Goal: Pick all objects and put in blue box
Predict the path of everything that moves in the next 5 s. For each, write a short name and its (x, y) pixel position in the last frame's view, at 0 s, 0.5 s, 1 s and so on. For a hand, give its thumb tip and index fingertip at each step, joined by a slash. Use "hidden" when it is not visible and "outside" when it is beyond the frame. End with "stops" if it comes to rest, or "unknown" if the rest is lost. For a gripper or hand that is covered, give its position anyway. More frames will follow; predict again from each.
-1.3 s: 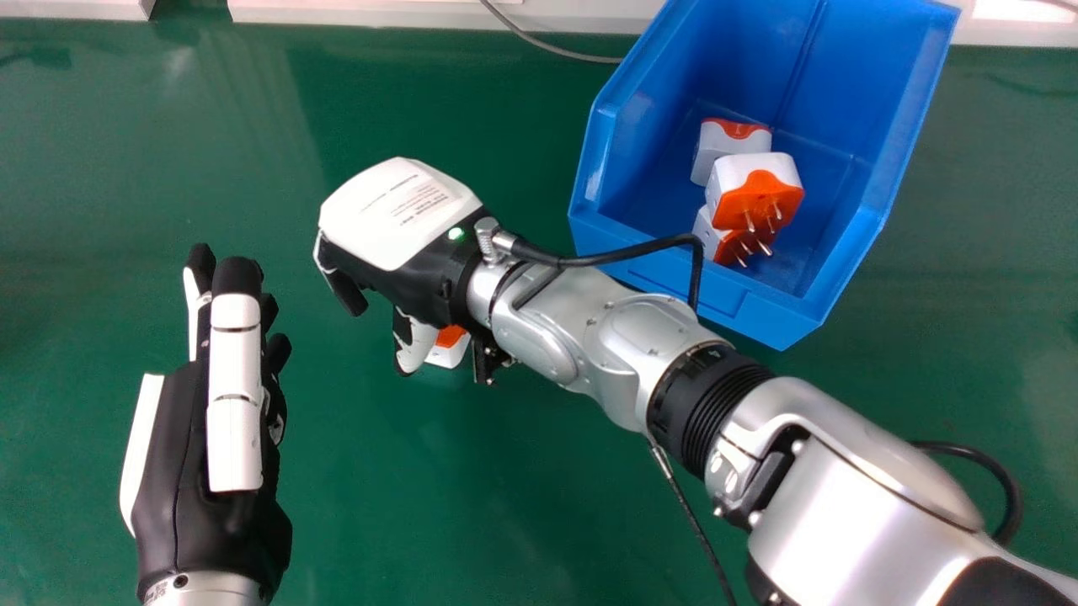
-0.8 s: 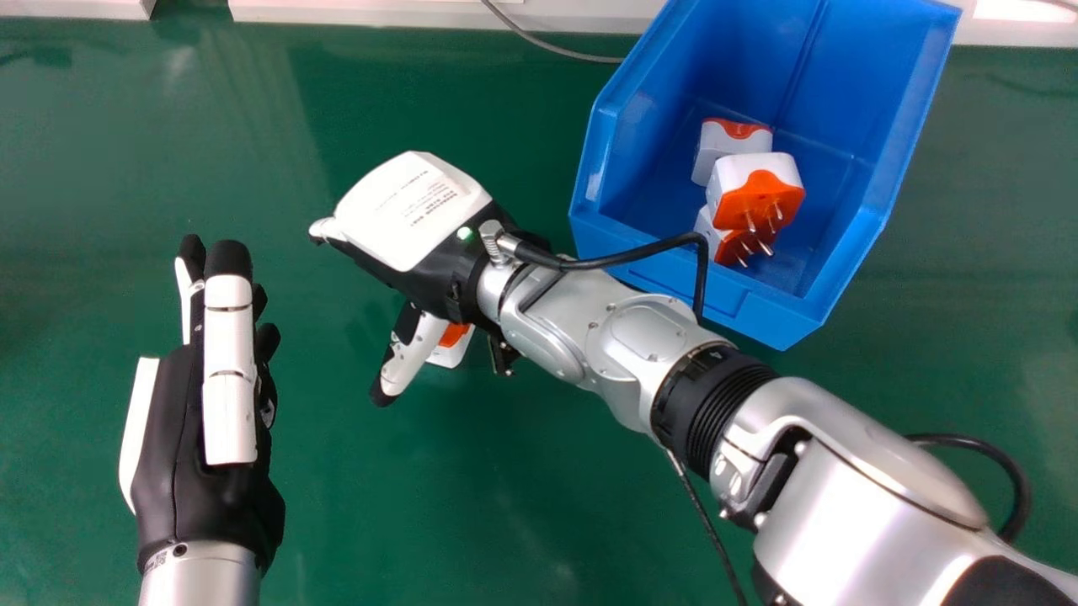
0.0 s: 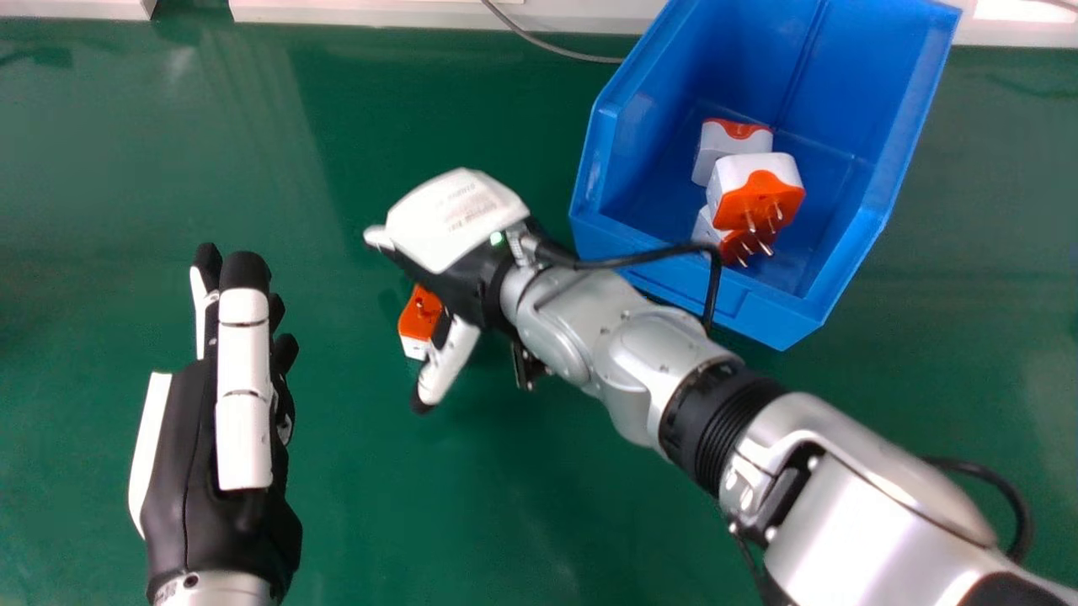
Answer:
white and orange plug adapter: (440, 327) (442, 340) (442, 358) (433, 366) (428, 359) (413, 316) (471, 258) (575, 193) (701, 142) (774, 125) (712, 136)
left robot hand: (246, 259)/(207, 251) (245, 278)/(204, 266) (237, 278)/(195, 266) (234, 266)/(191, 255) (221, 254)/(180, 247) (202, 236)/(165, 239) (192, 234)/(160, 240) (184, 236)/(155, 240) (173, 238)/(149, 241) stops
right robot hand: (421, 404)/(372, 241) (448, 424)/(400, 299) (457, 411)/(411, 329) (442, 418)/(409, 333) (435, 411)/(408, 325) (416, 377)/(386, 276) (463, 321)/(448, 213) (554, 257)/(557, 142) (670, 201)/(691, 90) (744, 177)/(771, 77) (709, 185)/(711, 89)

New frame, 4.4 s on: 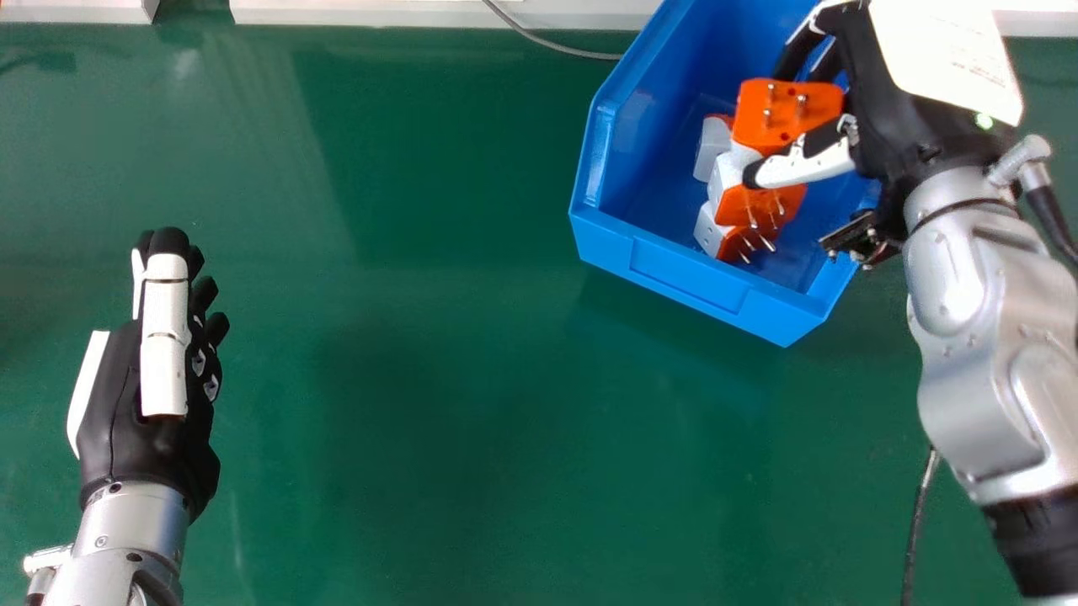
white and orange plug adapter: (787, 123) (725, 134) (722, 139) (734, 143) (724, 164) (713, 185) (702, 205) (699, 207) (697, 209) stops
white and orange plug adapter: (756, 190) hidden hidden hidden hidden hidden hidden (817, 145) (813, 149) (809, 153) (805, 157)
left robot hand: (168, 236)/(147, 239) (171, 233)/(149, 236) (171, 234)/(150, 237) (170, 236)/(150, 239) (171, 233)/(150, 237) (171, 231)/(151, 235) (172, 229)/(152, 232) (167, 237)/(148, 241) (164, 245)/(143, 246) (161, 252)/(139, 250) (162, 262)/(136, 256)
right robot hand: (751, 175)/(783, 74) (716, 184)/(723, 87) (721, 185)/(719, 93) (736, 185)/(729, 98) (703, 163)/(720, 66) (670, 140)/(710, 35) (637, 118)/(701, 3) (584, 301)/(657, 79) (622, 350)/(652, 174) (660, 399)/(646, 269) (691, 432)/(644, 345)

